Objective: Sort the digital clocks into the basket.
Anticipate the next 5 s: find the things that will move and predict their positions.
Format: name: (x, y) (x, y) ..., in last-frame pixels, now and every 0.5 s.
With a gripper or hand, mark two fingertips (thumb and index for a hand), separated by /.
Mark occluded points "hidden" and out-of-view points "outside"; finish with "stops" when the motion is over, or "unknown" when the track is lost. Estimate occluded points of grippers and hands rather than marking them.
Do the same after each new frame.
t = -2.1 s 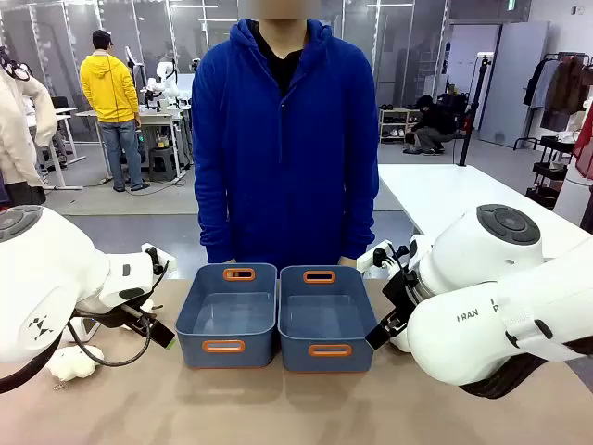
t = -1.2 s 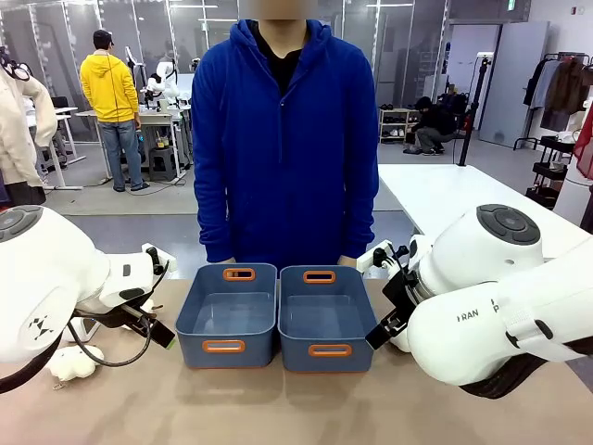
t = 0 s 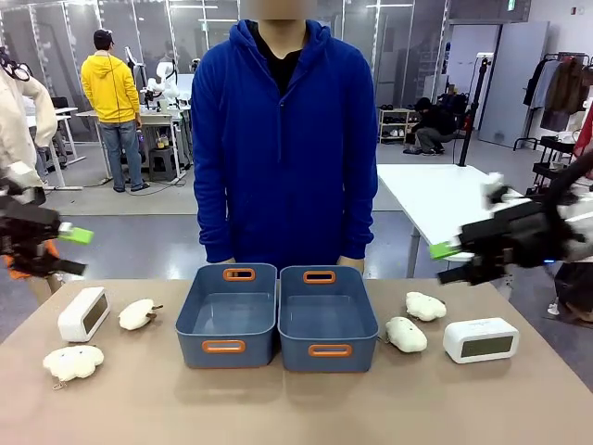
white plush keychain: (138, 314) (138, 314) (138, 314) (138, 314) (145, 313) (179, 286) (235, 294) (238, 316) stops
hand on the left: (233, 277)/(225, 286) (233, 277)/(225, 286) (219, 276)/(211, 283) (184, 272)/(176, 277) (168, 306)/(145, 316) (187, 278)/(171, 290) (246, 281)/(230, 293) (256, 289)/(247, 299) (264, 248)/(263, 256) (254, 275)/(246, 283) (272, 275)/(263, 284)
hand on the right: (340, 273)/(347, 282) (340, 273)/(347, 282) (340, 273)/(347, 282) (339, 273)/(347, 281) (341, 270)/(348, 278) (352, 271)/(359, 278) (363, 272)/(369, 276) (360, 267)/(364, 272) (350, 263)/(354, 270) (356, 265)/(361, 271) (365, 271)/(371, 276)
robot's left gripper: (91, 242)/(86, 269) outside outside outside stops
robot's right gripper: (435, 280)/(427, 255) (559, 273)/(561, 239) outside (589, 274)/(591, 239) (589, 274)/(591, 239) (589, 274)/(591, 239) (589, 275)/(591, 240) (588, 270)/(590, 236) (572, 268)/(559, 264) (493, 274)/(491, 305) (467, 299)/(475, 334)

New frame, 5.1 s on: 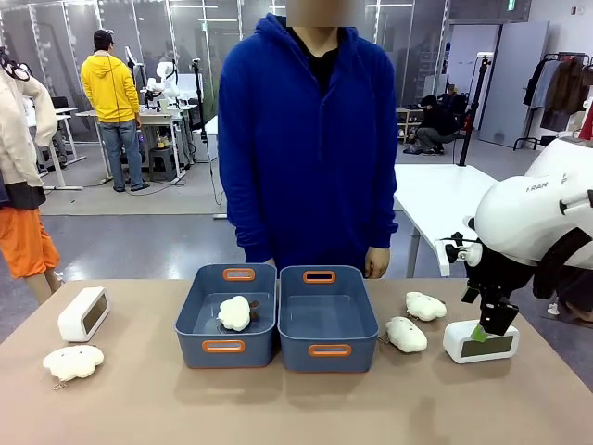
white digital clock: (481, 340) (481, 340) (481, 340) (481, 339) (488, 333) (530, 320) (591, 308) (584, 309) (542, 296) (439, 286) (351, 297)
white plush keychain: (425, 306) (425, 306) (425, 306) (425, 306) (426, 307) (381, 288) (273, 262) (235, 310) (235, 306) (229, 318) (221, 337)
hand on the left: (275, 275)/(267, 284) (280, 272)/(272, 280) (284, 269)/(277, 276) (283, 266)/(277, 273) (280, 263)/(274, 268) (268, 261)/(262, 266) (247, 266)/(239, 273) (228, 272)/(220, 279) (219, 278)/(210, 285) outside outside
hand on the right: (367, 273)/(373, 277) (380, 275)/(388, 279) (386, 275)/(394, 281) (388, 271)/(397, 279) (402, 279)/(414, 289) (372, 277)/(379, 288) (280, 244)/(277, 260) (234, 283)/(230, 296) (278, 268)/(279, 277) (340, 255)/(347, 262) outside
robot's right gripper: (468, 302)/(477, 337) (469, 300)/(480, 333) (469, 307)/(481, 338) (469, 337)/(473, 346) (475, 336)/(475, 336) (524, 317)/(531, 332) (591, 310)/outside (585, 314)/outside (542, 290)/(549, 312) (418, 276)/(422, 301) (328, 286)/(329, 308)

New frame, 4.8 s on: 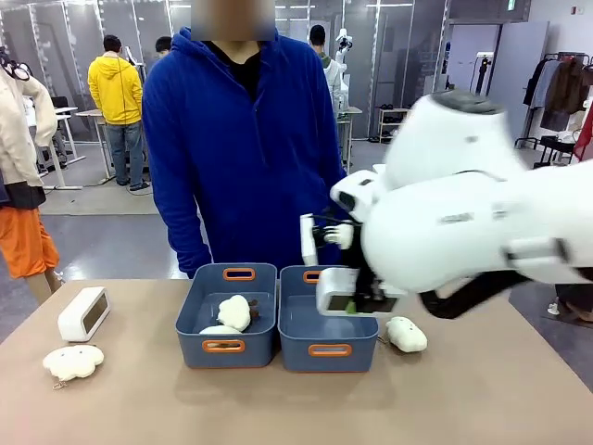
white digital clock: (359, 293) (338, 304) (330, 316) (330, 324) stops
white plush keychain: (73, 362) (73, 362) (73, 362) (73, 362) (73, 362) (73, 362) (73, 362) (73, 362) (112, 344) (150, 314) (187, 284)
hand on the left: outside outside outside (235, 277)/(227, 285) (233, 272)/(224, 280) (221, 261)/(208, 268) (125, 305)/(109, 320) (109, 348)/(53, 365) (139, 336)/(106, 355) (168, 306)/(151, 325) (196, 267)/(188, 284)
robot's left gripper: outside outside outside outside outside outside outside outside outside outside (17, 246)/outside
robot's right gripper: (351, 287)/(353, 310) (321, 295)/(322, 314) (323, 307)/(324, 327) (324, 303)/(325, 328) (325, 300)/(326, 328) (324, 301)/(325, 329) (319, 295)/(318, 323) (377, 257)/(371, 277) (477, 289)/(472, 285) (522, 294)/(523, 271) (524, 308)/(525, 282)

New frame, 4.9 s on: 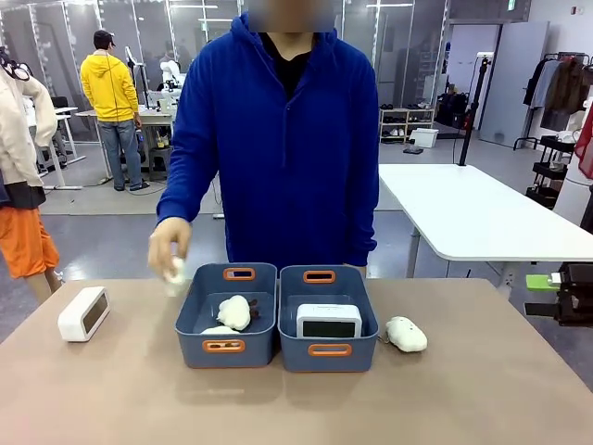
white digital clock: (84, 314) (84, 314) (84, 314) (84, 314) (85, 314) (84, 309) (80, 282) (72, 266) (112, 258) (221, 248) (301, 250)
white plush keychain: (174, 275) (237, 319) (242, 314) (259, 321) stops
white plush keychain: (406, 335) (406, 335) (406, 335) (406, 335) (406, 335) (406, 335) (406, 335) (406, 335) (406, 335) (405, 333) (398, 316)
hand on the left: (182, 259)/(173, 275) (253, 300)/(249, 316) (266, 263)/(262, 274) (247, 268)/(240, 277) (209, 282)/(200, 290) (261, 274)/(253, 283) (254, 274)/(247, 282) stops
hand on the right: (344, 280)/(351, 287) (346, 275)/(353, 283) (340, 265)/(348, 273) (340, 265)/(347, 273) (342, 271)/(349, 279) (353, 278)/(360, 285) (357, 280)/(364, 287) (357, 277)/(364, 285) (387, 280)/(404, 293) (385, 322)/(403, 339) (383, 309)/(392, 327)
robot's left gripper: outside (40, 272)/outside (80, 281)/(41, 288) (99, 292)/(61, 299) (91, 319)/(82, 320) (88, 316)/(87, 316) (99, 283)/(80, 290) (85, 266)/(76, 274) (117, 263)/(111, 263) (236, 252)/(229, 244) (311, 255)/(303, 245)

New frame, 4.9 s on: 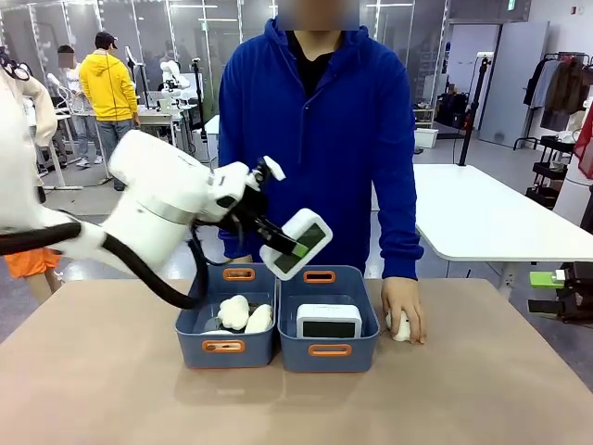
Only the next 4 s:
white digital clock: (296, 244) (319, 273) (335, 297) (329, 297) (324, 297) stops
white plush keychain: (401, 324) (387, 281) (370, 237) (310, 256) (250, 275) (240, 288) (252, 292) stops
hand on the left: (252, 272)/(245, 280) (251, 270)/(244, 278) (250, 269)/(243, 277) (243, 269)/(236, 278) (237, 270)/(229, 278) (233, 271)/(226, 279) outside outside outside
hand on the right: (385, 317)/(395, 336) (376, 276)/(383, 293) (363, 232)/(365, 250) (302, 250)/(308, 268) (240, 269)/(250, 285) (229, 274)/(225, 284) (319, 248)/(324, 257) outside (347, 258)/(352, 262)
robot's left gripper: (304, 250)/(295, 240) (316, 279)/(301, 262) (309, 263)/(291, 250) (190, 213)/(176, 235) (38, 210)/(35, 257) outside outside stops

